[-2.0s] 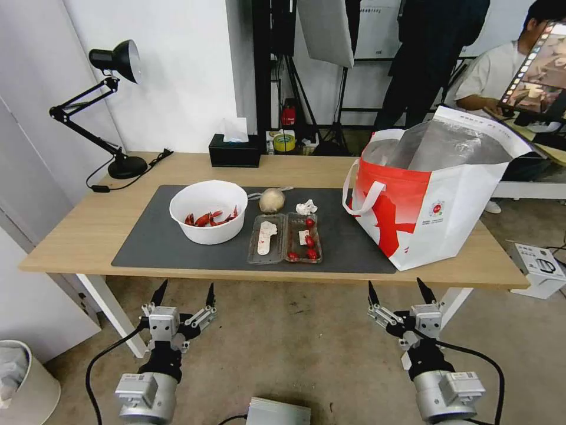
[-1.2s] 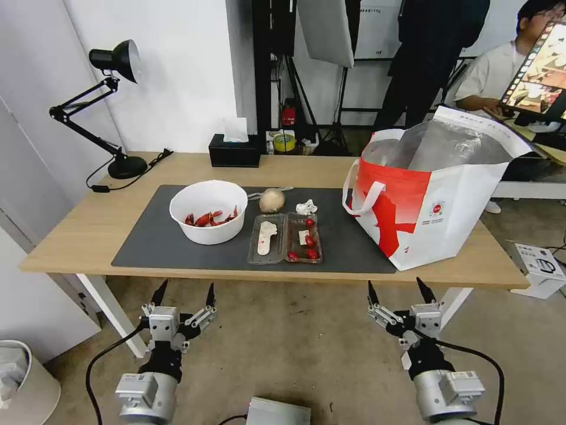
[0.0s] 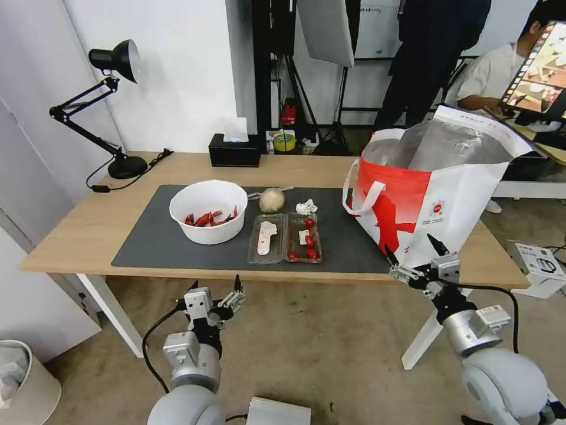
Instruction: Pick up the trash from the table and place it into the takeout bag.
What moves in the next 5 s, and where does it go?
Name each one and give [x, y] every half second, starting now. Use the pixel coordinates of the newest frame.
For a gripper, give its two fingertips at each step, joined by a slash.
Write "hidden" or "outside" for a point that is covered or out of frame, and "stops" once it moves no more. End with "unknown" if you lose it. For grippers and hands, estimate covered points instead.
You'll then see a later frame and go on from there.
clear plastic clamshell box with cherry tomatoes: [285, 238] [285, 238] [285, 238] [285, 238] [285, 238] [285, 238] [286, 238] [288, 237] [290, 236] [298, 235] [303, 236]
robot's left gripper: [196, 284]/[239, 276] [228, 290]/[258, 267] [255, 281]/[276, 252] [272, 269]/[294, 241] [276, 270]/[298, 244] [273, 270]/[294, 244] [271, 266]/[291, 239] [264, 260]/[282, 232] [264, 248]/[281, 219] [280, 245]/[299, 218] [279, 239]/[303, 216]
robot's right gripper: [429, 237]/[386, 247] [427, 237]/[384, 247] [426, 242]/[384, 250] [430, 246]/[387, 253] [433, 248]/[390, 254] [433, 249]/[390, 255] [434, 252]/[391, 257] [431, 257]/[389, 261] stops

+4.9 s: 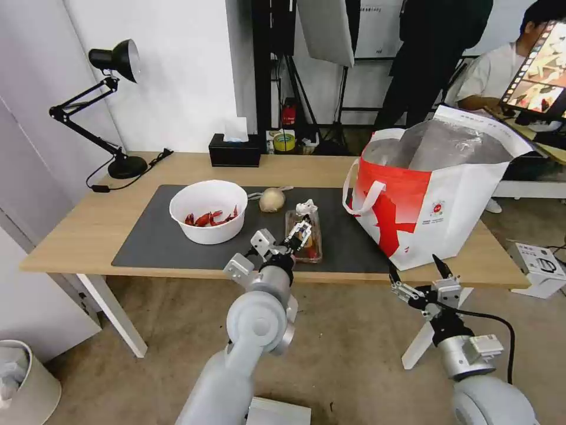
robot's left gripper: [285, 241]/[307, 215] [272, 218]/[299, 223] [295, 238]/[301, 243] [298, 240]/[298, 240] [300, 240]/[301, 240] [301, 241]/[301, 241] [301, 240]/[301, 240] [301, 238]/[301, 238] [304, 239]/[304, 239] stops
robot's right gripper: [435, 258]/[390, 264] [424, 255]/[384, 256] [388, 257]/[365, 243] [359, 246]/[340, 229] [344, 233]/[324, 215] [332, 231]/[309, 215] [322, 227]/[297, 213] [319, 231]/[294, 217] [315, 235]/[290, 221] stops

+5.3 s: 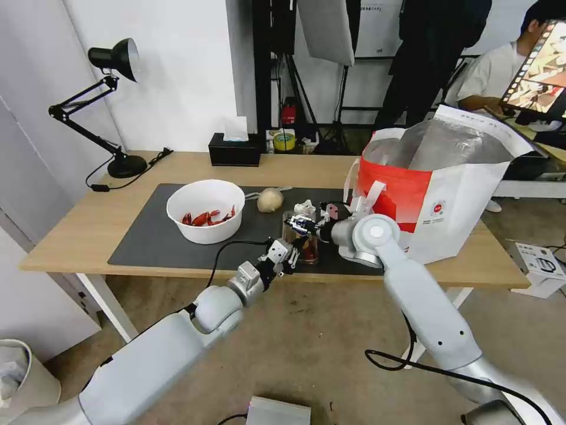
clear plastic clamshell box with cherry tomatoes: [300, 237] [299, 237] [296, 237] [293, 237] [296, 237] [293, 226] [305, 169] [369, 135] [444, 109] [431, 137] [423, 153]
robot's left gripper: [307, 237]/[307, 237] [308, 238]/[308, 238] [308, 237]/[308, 237] [308, 237]/[308, 237] [290, 237]/[290, 237] [254, 241]/[258, 244] [236, 244]/[259, 256] [228, 244]/[264, 261] [232, 245]/[268, 262] [235, 247]/[271, 263] [235, 249]/[271, 265]
robot's right gripper: [311, 236]/[286, 223] [307, 235]/[281, 222] [304, 236]/[287, 227] [299, 233]/[296, 232] [302, 232]/[302, 232] [299, 219]/[299, 219] [312, 151]/[312, 151] [416, 79]/[416, 79] [457, 103]/[457, 103] [437, 144]/[437, 144] [430, 142]/[428, 137]

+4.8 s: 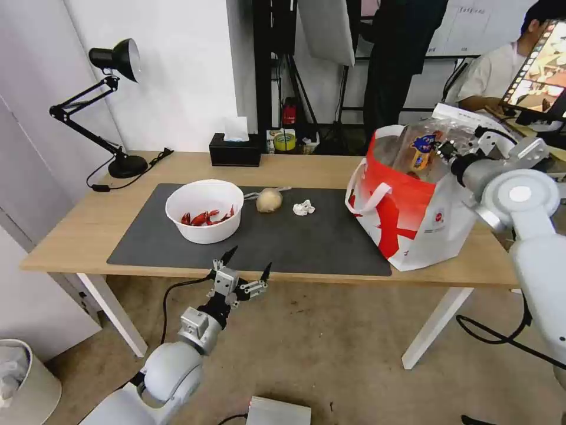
robot's left gripper: [235, 248]/[271, 264] [235, 248]/[271, 264] [233, 242]/[268, 259] [225, 238]/[261, 255] [218, 242]/[254, 258] [212, 247]/[248, 263] [196, 254]/[232, 269] [191, 253]/[228, 268] [188, 252]/[225, 267] [180, 254]/[218, 267] [180, 255]/[218, 268]
robot's right gripper: [434, 144]/[434, 143] [430, 147]/[421, 133] [428, 114]/[402, 98] [366, 182]/[336, 201] [368, 234]/[335, 251] [378, 247]/[344, 262] [383, 255]/[349, 268] [387, 254]/[352, 266] [353, 235]/[320, 248] [320, 207]/[288, 216] [323, 204]/[293, 208]

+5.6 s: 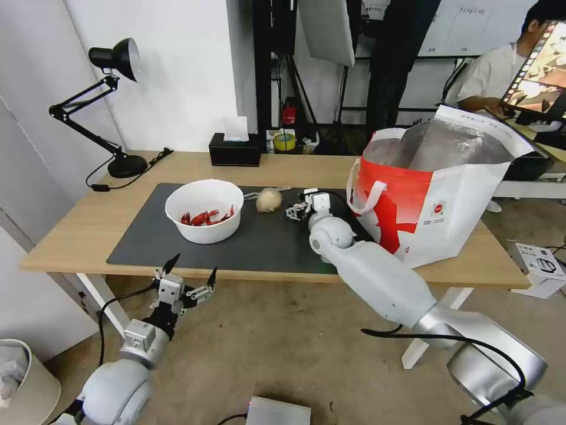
crumpled white tissue: [303, 208] [303, 208] [305, 207] [304, 201] [340, 161] [402, 95] [433, 133] [434, 134] hidden hidden hidden
robot's left gripper: [178, 256]/[217, 269] [178, 256]/[217, 268] [179, 255]/[218, 268] [183, 256]/[221, 268] [181, 255]/[220, 266] [187, 254]/[226, 266] [191, 253]/[230, 265] [190, 251]/[230, 263] [190, 249]/[229, 261] [183, 247]/[223, 259] [179, 251]/[219, 262]
robot's right gripper: [320, 201]/[290, 206] [318, 203]/[292, 207] [310, 210]/[300, 211] [299, 199]/[299, 199] [302, 197]/[302, 197] [405, 96]/[405, 96] [423, 136]/[422, 135] [435, 138]/[410, 135] [429, 111]/[389, 106] [376, 164]/[336, 177] [389, 244]/[350, 254]

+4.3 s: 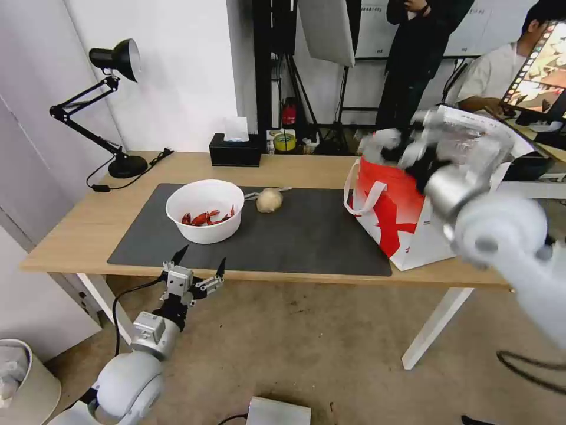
robot's left gripper: [186, 248]/[225, 259] [183, 249]/[223, 261] [177, 254]/[217, 265] [178, 257]/[218, 268] [168, 258]/[210, 268] [164, 260]/[207, 269] [167, 259]/[209, 268] [171, 260]/[213, 270] [169, 260]/[211, 269] [171, 260]/[213, 270] [174, 261]/[216, 271]
robot's right gripper: [388, 127]/[349, 132] [383, 214]/[342, 226] [399, 265]/[360, 273] [394, 262]/[357, 269] [337, 204]/[304, 213] [301, 178]/[272, 184] [284, 180]/[257, 186] [284, 190]/[258, 197] [280, 192]/[254, 199] [272, 194]/[260, 198] [272, 199]/[271, 199]

